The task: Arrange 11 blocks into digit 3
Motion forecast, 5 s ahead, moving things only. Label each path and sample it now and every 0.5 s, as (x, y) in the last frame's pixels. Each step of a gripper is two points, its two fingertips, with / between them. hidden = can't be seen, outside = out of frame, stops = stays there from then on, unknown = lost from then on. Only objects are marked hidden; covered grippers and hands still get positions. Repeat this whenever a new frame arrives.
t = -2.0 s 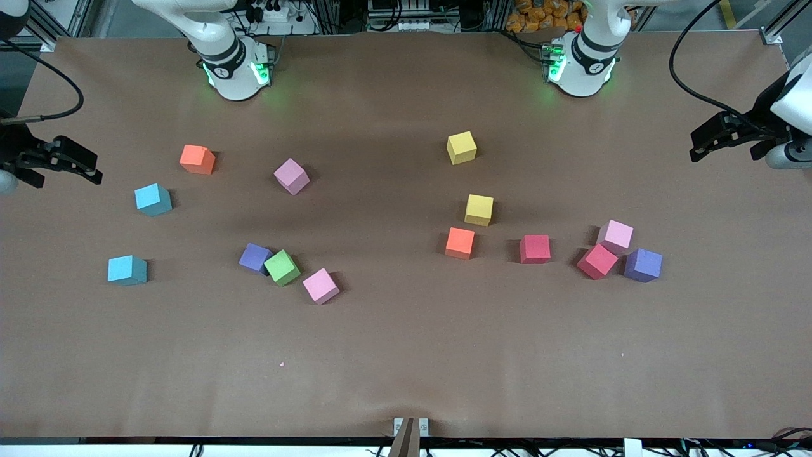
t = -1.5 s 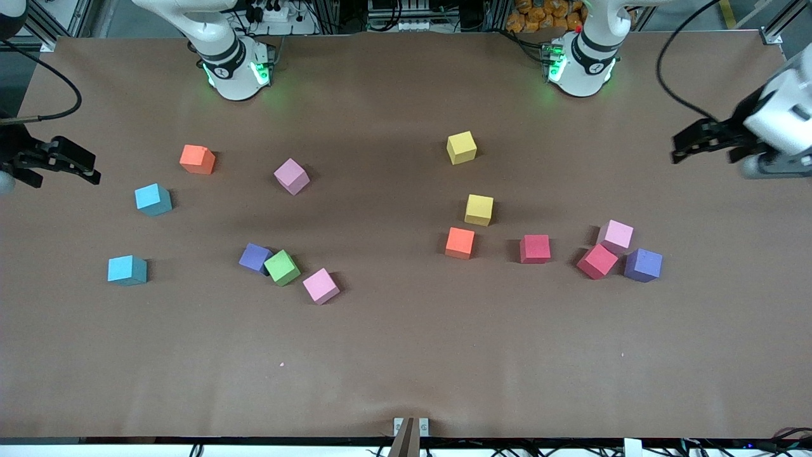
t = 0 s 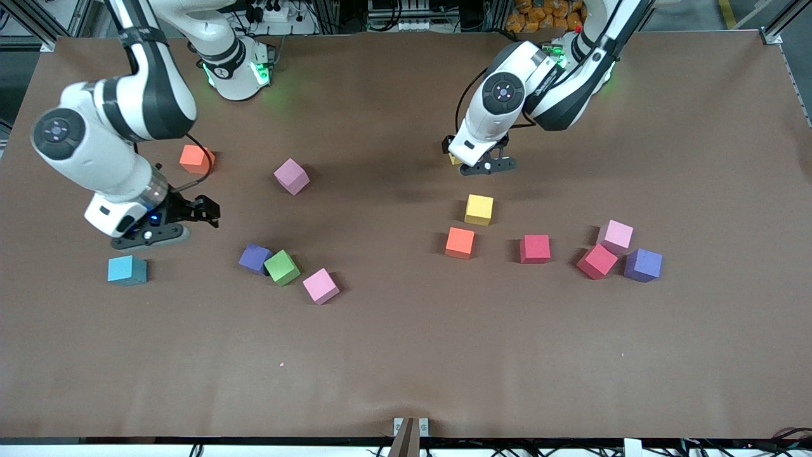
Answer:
yellow block: (462, 147) (462, 147) (462, 147) (462, 147) (462, 147) hidden hidden (439, 145) (432, 145) (426, 145) (424, 146)
pink block: (292, 176) (292, 176) (292, 176) (292, 176) (292, 176) (292, 176) hidden hidden hidden (270, 171) (274, 172)
robot's left gripper: (454, 154)/(487, 149) (454, 151)/(485, 146) (450, 154)/(480, 146) (448, 152)/(477, 144) (447, 150)/(471, 144) (446, 150)/(465, 146) (430, 142)/(450, 141) (418, 145)/(437, 144) stops
robot's right gripper: (174, 233)/(214, 225) (218, 228)/(253, 214) (259, 217)/(291, 199) (274, 200)/(300, 179) (273, 186)/(296, 164) (275, 183)/(298, 161) (283, 185)/(303, 164) (285, 180)/(300, 166) (279, 174)/(294, 158) (263, 180)/(276, 163) (264, 182)/(276, 164)

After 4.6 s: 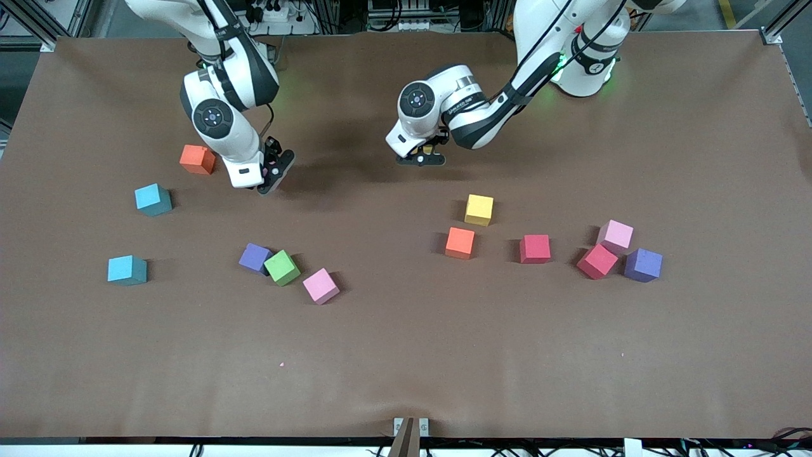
yellow block: (478, 209) (478, 209) (478, 209) (478, 209) (478, 209) hidden hidden hidden (477, 192) (476, 183) (464, 171)
pink block: (270, 171) (277, 173) (290, 175) (310, 171) (334, 164) (355, 154) (380, 150) (392, 150) (395, 149) stops
robot's left gripper: (413, 144)/(432, 143) (410, 146)/(431, 146) (405, 152)/(435, 147) (437, 179)/(470, 172) (455, 190)/(489, 193) (466, 207)/(498, 210) (463, 209)/(495, 212) (473, 215)/(494, 215) (470, 205)/(487, 195) (475, 187)/(489, 173) (465, 183)/(474, 165)
robot's right gripper: (261, 181)/(274, 164) (266, 183)/(277, 165) (280, 185)/(285, 165) (309, 179)/(310, 159) (330, 174)/(333, 155) (355, 158)/(356, 139) (385, 156)/(387, 138) (391, 158)/(393, 140) (396, 158)/(397, 140) (398, 159)/(399, 139) (397, 159)/(399, 131)

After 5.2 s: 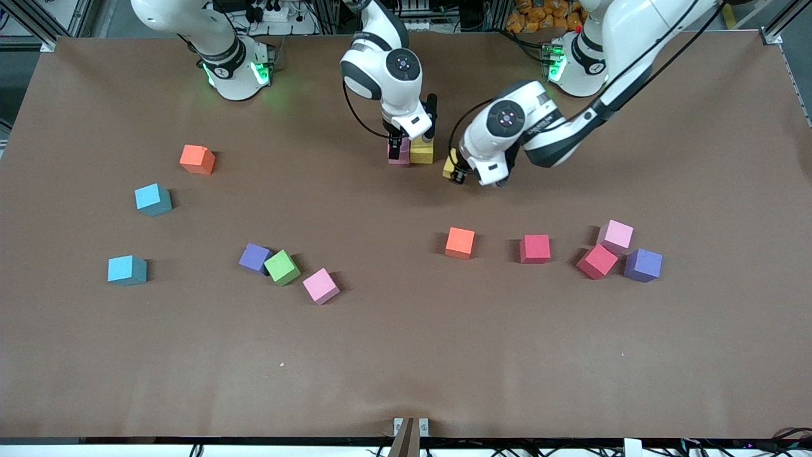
yellow block: (457, 166) (453, 156) (452, 156) (451, 156) (450, 155) (449, 153) stops
pink block: (321, 286) (321, 286) (321, 286) (321, 286) (321, 286) (322, 286) (322, 287) (323, 283) (328, 268) (347, 239) (365, 217)
robot's left gripper: (455, 177)/(462, 158) (451, 166)/(456, 147) (452, 166)/(452, 147) (451, 167)/(451, 148) (449, 165)/(450, 148) (446, 160)/(448, 142) stops
robot's right gripper: (393, 156)/(396, 128) (365, 158)/(372, 128) (314, 229)/(333, 198) (293, 279)/(318, 252) (304, 286)/(329, 260) (308, 294)/(333, 268) (311, 299)/(335, 274) (312, 298)/(328, 281) (326, 273)/(345, 261) (334, 240)/(354, 234) (356, 221)/(377, 218)

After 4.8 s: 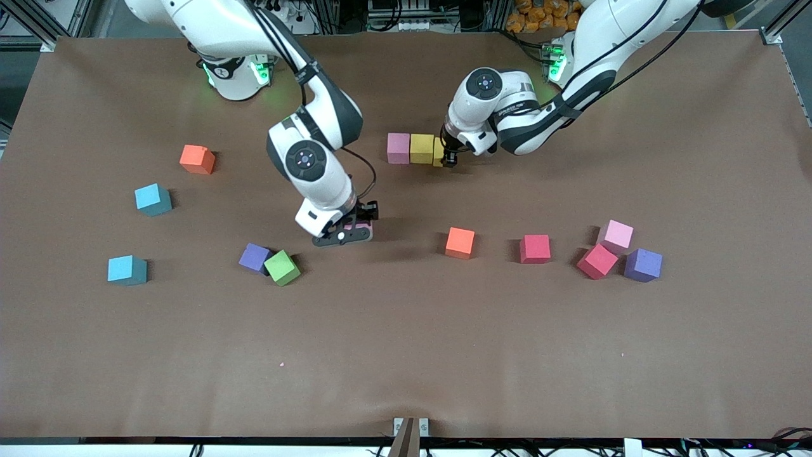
pink block: (359, 225) (373, 207) (384, 197) (390, 183) (393, 176) (395, 172) stops
robot's left gripper: (444, 162)/(445, 145) (444, 162)/(444, 144) (446, 166)/(446, 138) (445, 168)/(446, 139) (444, 168)/(445, 140) (443, 168)/(444, 139) (445, 167)/(445, 137) (451, 168)/(452, 139) (463, 186)/(462, 155) (478, 215)/(475, 180) (477, 245)/(479, 210)
robot's right gripper: (346, 227)/(367, 223) (365, 211)/(385, 208) (371, 201)/(391, 201) (381, 185)/(401, 186) (382, 181)/(402, 181) (385, 177)/(405, 177) (387, 173)/(406, 173) (387, 173)/(406, 173) (384, 172)/(407, 172) (379, 171)/(410, 172) (353, 193)/(387, 191)

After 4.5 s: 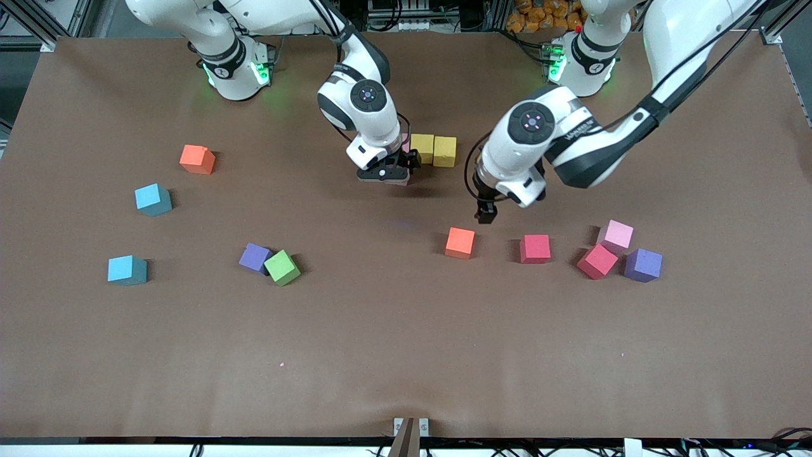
green block: (282, 268) (282, 268) (282, 268) (282, 268) (282, 268) (283, 268) (290, 267) (324, 254) (367, 227) (377, 213) (386, 198)
robot's left gripper: (479, 216)/(476, 181) (477, 246)/(479, 210) (467, 251)/(477, 218) (460, 245)/(466, 212) (460, 249)/(465, 216) (454, 254)/(459, 221) (453, 258)/(459, 225) (453, 257)/(459, 225) (455, 258)/(462, 226) (459, 260)/(465, 229) (465, 264)/(470, 232)
robot's right gripper: (379, 171)/(410, 172) (353, 194)/(386, 192) (289, 255)/(322, 240) (276, 279)/(302, 255) (268, 281)/(295, 257) (270, 279)/(298, 259) (279, 277)/(296, 264) (322, 258)/(342, 251) (361, 228)/(381, 227) (382, 201)/(401, 203) (379, 197)/(399, 199)

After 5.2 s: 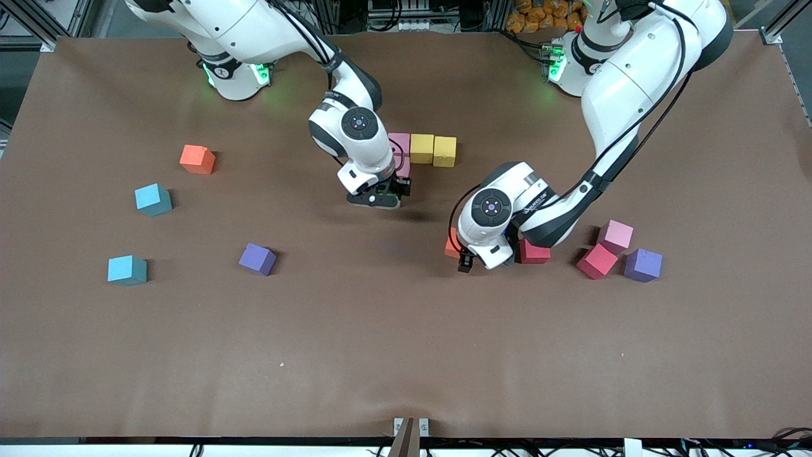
orange block: (459, 242) (459, 242) (460, 242) (463, 242) (467, 242) (466, 238) (449, 218) (430, 200) (422, 193) stops
robot's left gripper: (463, 263)/(468, 231) (461, 259)/(466, 232) (462, 256)/(465, 235) (464, 257)/(467, 238) (467, 258)/(470, 239) (472, 251)/(474, 232) (454, 228)/(454, 208) (434, 208)/(433, 189) (428, 203)/(427, 185) stops
robot's right gripper: (380, 196)/(399, 198) (381, 194)/(400, 196) (381, 194)/(400, 196) (382, 192)/(401, 194) (380, 191)/(404, 193) (368, 192)/(400, 195) (293, 238)/(328, 230) (258, 267)/(285, 243) (243, 279)/(261, 248) (244, 276)/(260, 246) (253, 272)/(263, 253)

